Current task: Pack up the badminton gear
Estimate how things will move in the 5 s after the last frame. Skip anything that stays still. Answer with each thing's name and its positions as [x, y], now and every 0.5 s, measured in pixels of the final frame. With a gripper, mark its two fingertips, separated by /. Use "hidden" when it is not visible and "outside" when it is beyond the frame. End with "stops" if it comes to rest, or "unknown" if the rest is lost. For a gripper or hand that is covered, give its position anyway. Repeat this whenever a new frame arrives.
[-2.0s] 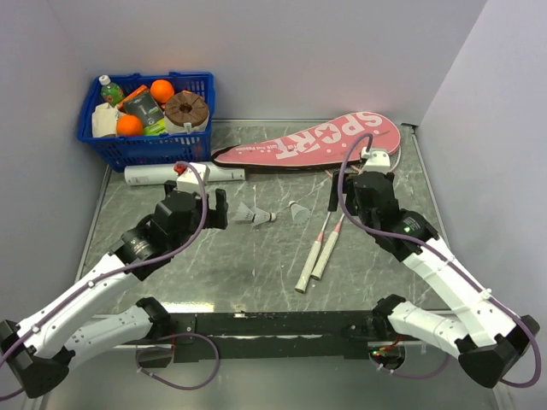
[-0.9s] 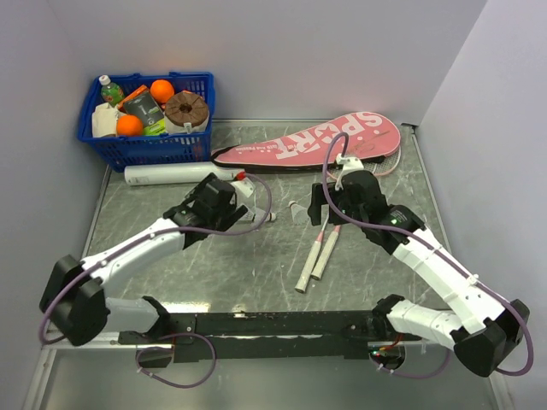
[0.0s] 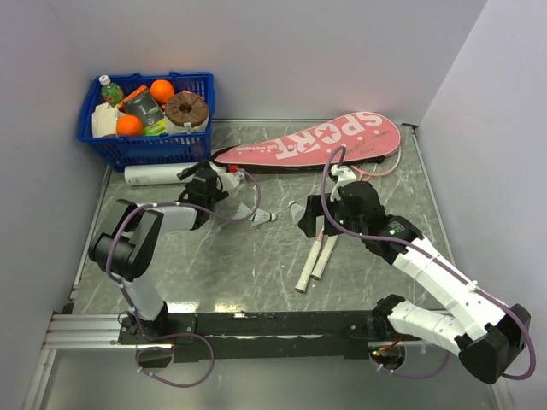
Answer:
white shuttlecock tube: [185, 173] [185, 173] [185, 173] [185, 173] [185, 174] [185, 174] [185, 173] [185, 173] [187, 174] [194, 208] [207, 237]
clear tube lid: [244, 173] [244, 172] [244, 169] [244, 166] [244, 167] [244, 167] [244, 167] [244, 166] [244, 161] [251, 187] [267, 216]
white shuttlecock: [263, 217] [263, 217] [263, 217] [263, 217] [263, 217] [263, 217] [263, 217] [263, 217] [263, 217] [264, 218] [273, 233]
white shuttlecock: [246, 214] [246, 214] [246, 214] [246, 214] [246, 214] [246, 214] [246, 214] [246, 214] [246, 214] [248, 217] [261, 243]
robot's left gripper: [186, 170]/[200, 191] [194, 167]/[205, 188] [198, 168]/[206, 181] [201, 182]/[201, 183] [194, 181]/[207, 201] [190, 165]/[203, 186] [189, 161]/[201, 182] [190, 163]/[201, 181] [191, 166]/[201, 182] [196, 196]/[209, 212] [208, 228]/[219, 246]
robot's right gripper: [300, 224]/[325, 218] [297, 225]/[322, 220] [296, 226]/[321, 221] [295, 227]/[320, 222] [296, 229]/[321, 224] [295, 230]/[320, 226] [294, 231]/[319, 227] [293, 232]/[318, 228] [292, 232]/[316, 227] [297, 236]/[321, 231] [306, 244]/[329, 238]

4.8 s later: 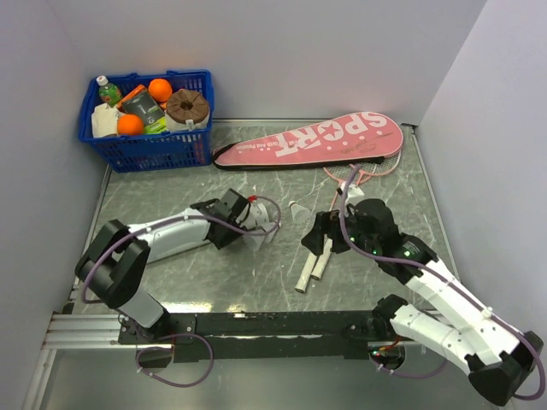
white shuttlecock tube: [205, 234] [208, 241] [211, 248] [213, 249] [215, 249] [217, 252] [223, 261] [224, 267] stops
clear tube lid: [265, 213] [269, 220] [272, 227] [274, 228] [273, 226] [271, 220] [278, 229] [281, 233] stops
white shuttlecock: [270, 231] [277, 235] [284, 240] [285, 241] [285, 242] [285, 241] [285, 241] [285, 241] [285, 241] [285, 241] hidden
white shuttlecock: [256, 240] [268, 247] [281, 253] [284, 255] stops
robot's left gripper: [207, 222]/[218, 239] [213, 227]/[228, 250] [226, 231]/[239, 255] [232, 239]/[240, 256] [233, 230]/[242, 247] [237, 229]/[247, 248] [250, 245]/[255, 266] [253, 247]/[260, 268] [253, 248]/[259, 268] [250, 250]/[256, 271] [253, 247]/[259, 269]
robot's right gripper: [303, 241]/[326, 234] [307, 246]/[330, 240] [307, 250]/[330, 244] [307, 253]/[330, 247] [306, 249]/[329, 242] [301, 233]/[320, 220] [285, 242]/[297, 226] [279, 243]/[286, 233] [276, 240]/[278, 238] [274, 243]/[274, 243] [279, 243]/[279, 243]

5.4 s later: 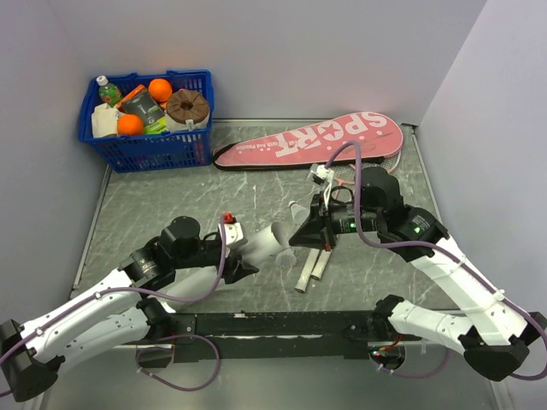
white shuttlecock tube: [222, 268] [223, 266] [222, 263] [222, 261] [221, 258] [220, 255] [220, 255] [223, 259] [226, 257] [227, 263] [224, 265]
clear tube lid: [290, 237] [340, 214] [371, 238] stops
white shuttlecock: [299, 212] [299, 212] [299, 212] [299, 212] [299, 212] [300, 211] [301, 209] [307, 196] [319, 207] [313, 230] [290, 235]
robot's left gripper: [252, 247]/[258, 269] [250, 244]/[257, 266] [243, 239]/[254, 258] [242, 236]/[254, 255] [235, 229]/[248, 248] [233, 227]/[247, 244] [232, 227]/[247, 243] [237, 231]/[250, 249] [249, 234]/[258, 254] [254, 242]/[261, 264] [255, 243]/[262, 266]
robot's right gripper: [289, 240]/[289, 240] [351, 214]/[351, 214] [367, 231]/[368, 231] [351, 218]/[364, 225] [306, 205]/[320, 215] [292, 208]/[304, 220] [296, 206]/[298, 209] [305, 195]/[305, 195] [322, 204]/[322, 204] [319, 236]/[319, 236] [292, 240]/[292, 240]

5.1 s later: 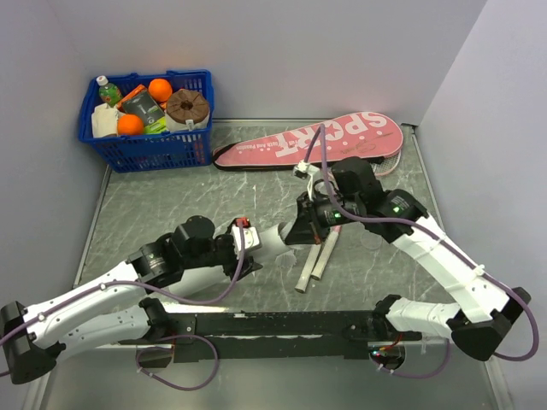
white shuttlecock: hidden hidden hidden [285, 241] [285, 241] [285, 241] [287, 238] [289, 234] [294, 227] [298, 216] [296, 206]
white shuttlecock: [285, 255] [285, 255] [285, 255] [285, 255] [285, 255] [285, 255] [288, 252] [294, 246] [304, 235] [317, 218] [325, 216]
robot's left gripper: [255, 243]/[262, 266] [250, 245]/[257, 268] [251, 242]/[258, 265] [253, 241]/[260, 264] [245, 233]/[256, 255] [244, 232]/[255, 254] [243, 232]/[254, 254] [244, 233]/[255, 255] [245, 234]/[256, 255] [243, 231]/[255, 252] [247, 234]/[258, 255]
robot's right gripper: [286, 240]/[286, 240] [259, 247]/[259, 247] [268, 234]/[279, 224] [299, 233]/[316, 235] [292, 248]/[305, 259] [273, 249]/[283, 259] [276, 247]/[282, 253] [286, 245]/[291, 249] [302, 234]/[302, 234] [309, 214]/[309, 214] [329, 213]/[329, 213]

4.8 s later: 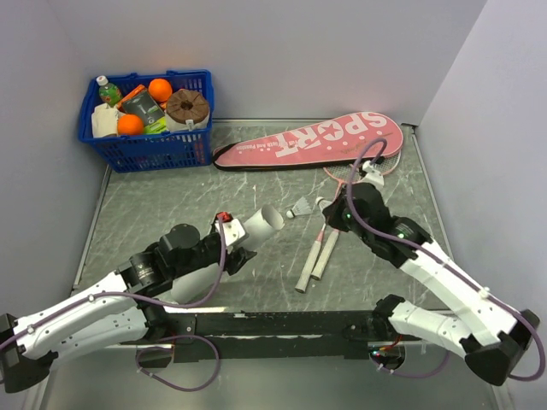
white shuttlecock tube: [226, 255] [228, 270] [230, 280] [227, 278] [226, 277] [227, 274] [229, 272] [228, 269] stops
white shuttlecock: [299, 208] [292, 202] [283, 197] [283, 197] [283, 197] [283, 197] [283, 197] [283, 197] [283, 197] [287, 201] [297, 208]
white shuttlecock: [327, 207] [322, 233] [312, 253] [290, 256] hidden hidden hidden hidden hidden hidden hidden
robot's left gripper: [244, 232]/[256, 252] [254, 246]/[261, 269] [259, 263]/[263, 286] [258, 260]/[262, 285] [254, 258]/[260, 282] [254, 253]/[260, 278] [253, 252]/[260, 276] [250, 247]/[258, 270] [246, 242]/[257, 264] stops
robot's right gripper: [325, 210]/[325, 210] [329, 231]/[329, 231] [322, 257]/[322, 257] [296, 263]/[296, 263] [266, 267]/[266, 267] [278, 231]/[288, 223] [292, 173]/[306, 174] [275, 158]/[288, 159] [277, 178]/[290, 178] [282, 202]/[287, 202] [289, 205]/[289, 205]

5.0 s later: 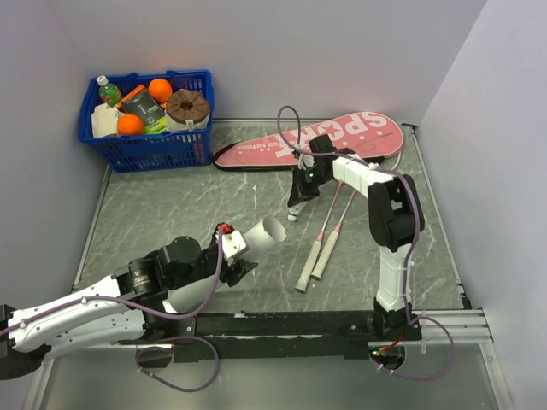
white shuttlecock: [297, 208] [297, 200] [294, 214] [282, 223] [263, 224] hidden [256, 225] [259, 224] [260, 224] [265, 223] [266, 224]
robot's right gripper: [289, 205]/[289, 205] [290, 186]/[290, 186] [290, 207]/[290, 207] [273, 209]/[273, 209] [255, 223]/[255, 223] [243, 241]/[247, 236] [254, 235]/[263, 224] [289, 216]/[298, 209] [321, 212]/[324, 212] [291, 199]/[291, 199] [267, 225]/[267, 225]

